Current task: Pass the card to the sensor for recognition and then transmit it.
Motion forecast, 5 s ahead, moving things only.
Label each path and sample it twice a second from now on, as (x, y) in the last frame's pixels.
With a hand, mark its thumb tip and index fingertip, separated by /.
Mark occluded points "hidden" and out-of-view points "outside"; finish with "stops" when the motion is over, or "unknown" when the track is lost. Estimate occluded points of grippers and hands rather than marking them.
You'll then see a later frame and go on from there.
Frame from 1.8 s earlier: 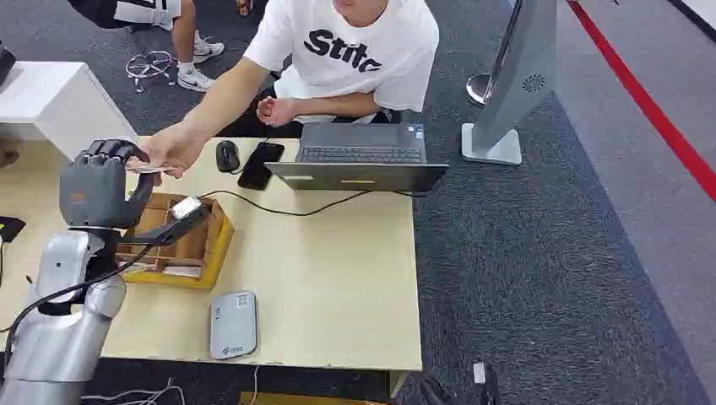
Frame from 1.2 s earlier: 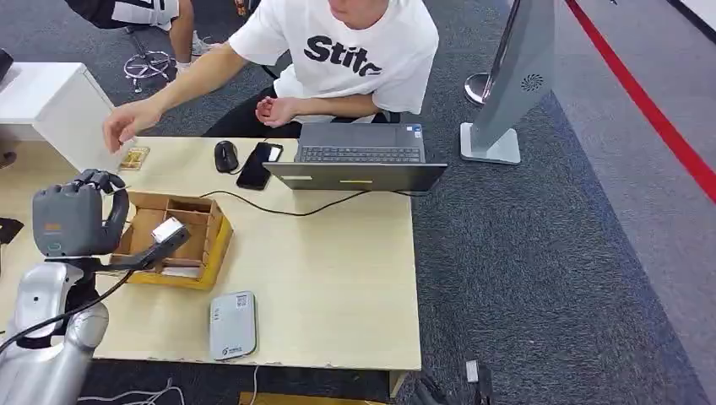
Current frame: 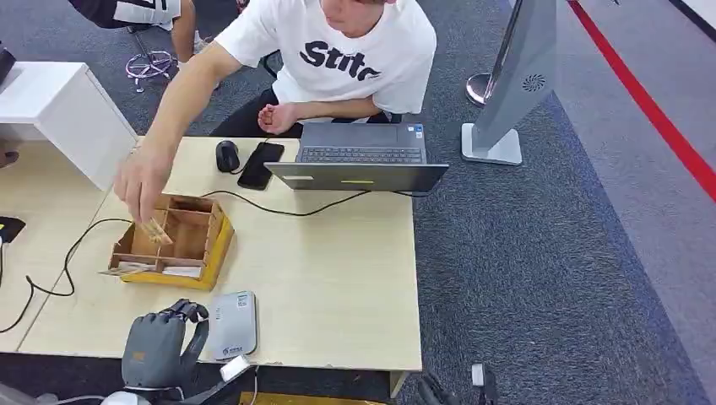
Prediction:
gold patterned card: (154, 230) (155, 246) (157, 261) (158, 276) hidden (159, 276) stops
white card: (182, 271) (182, 271) (182, 271) (182, 271) (194, 262) (125, 216) (111, 201) (103, 183) (106, 146) (120, 111) (135, 152)
left robot hand: (205, 321)/(206, 313) (205, 311)/(206, 303) (205, 301)/(206, 293) (206, 291)/(206, 283) (194, 272)/(196, 263) (120, 222)/(120, 214) (104, 208)/(105, 200) (94, 192)/(94, 184) (94, 190)/(79, 155) (105, 202)/(70, 131) (110, 211)/(82, 141)
right robot hand: (444, 395)/(425, 379) (442, 395)/(423, 379) (440, 394)/(421, 379) (439, 394)/(418, 378) (439, 394)/(418, 378) (434, 393)/(415, 378) (431, 393)/(412, 378) stops
human hand on the left: (152, 214)/(144, 222) (158, 200)/(147, 212) (163, 187)/(150, 202) (169, 173)/(153, 192) (185, 175)/(164, 196) (117, 185)/(143, 199) (115, 192)/(108, 196) (109, 175)/(92, 179) (106, 138)/(97, 145) (112, 103)/(117, 116) (143, 143)/(135, 147)

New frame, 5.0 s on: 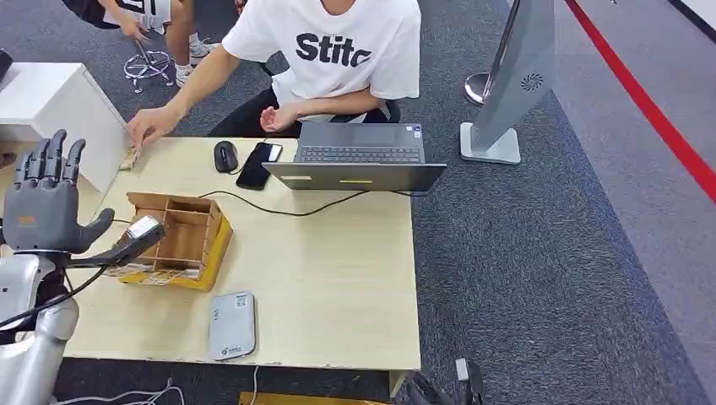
gold patterned card: (159, 276) (159, 276) (159, 276) (159, 276) (159, 276) (159, 276) (159, 276) (162, 276) (166, 275) (170, 264) (160, 242)
white card: (135, 152) (148, 154) (160, 156) (170, 158) (170, 158) (170, 158) (170, 158) (170, 158) hidden hidden hidden
left robot hand: (110, 211)/(82, 141) (127, 247)/(108, 179) (144, 283)/(135, 218) (156, 310)/(156, 247) (150, 303)/(151, 242) (148, 296)/(149, 235) (148, 289)/(147, 228) (155, 288)/(154, 228) (166, 284)/(167, 228) (164, 270)/(166, 243) (151, 248)/(153, 237)
human hand on the left: (143, 143)/(135, 147) (144, 148)/(135, 155) (144, 154)/(135, 163) (144, 158)/(134, 169) (154, 155)/(145, 163) (169, 148)/(164, 151) (167, 144)/(164, 150) (168, 143)/(161, 147) (177, 185)/(156, 193) (180, 195)/(156, 204) (181, 193)/(157, 203)

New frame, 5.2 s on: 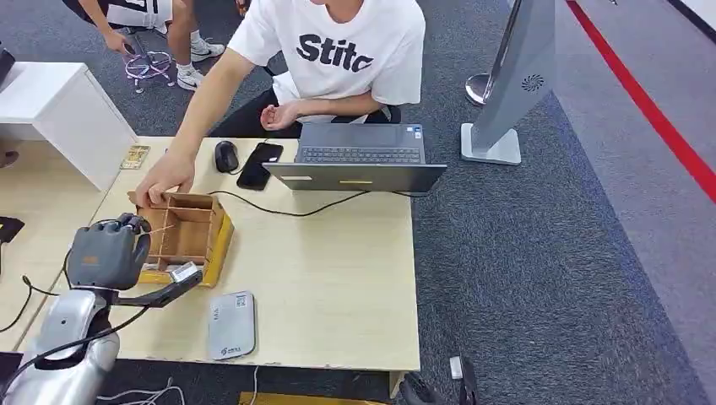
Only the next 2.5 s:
gold patterned card: (153, 232) (136, 182) (131, 168) (124, 121) (130, 137) (135, 152)
left robot hand: (144, 237)/(147, 227) (124, 189)/(124, 179) (121, 193)/(115, 173) (121, 213)/(91, 153) outside outside
human hand on the left: (181, 192)/(158, 202) (120, 175)/(126, 186) (129, 164)/(114, 167) (123, 118)/(109, 127) (134, 135)/(120, 146) (144, 153)/(132, 165)

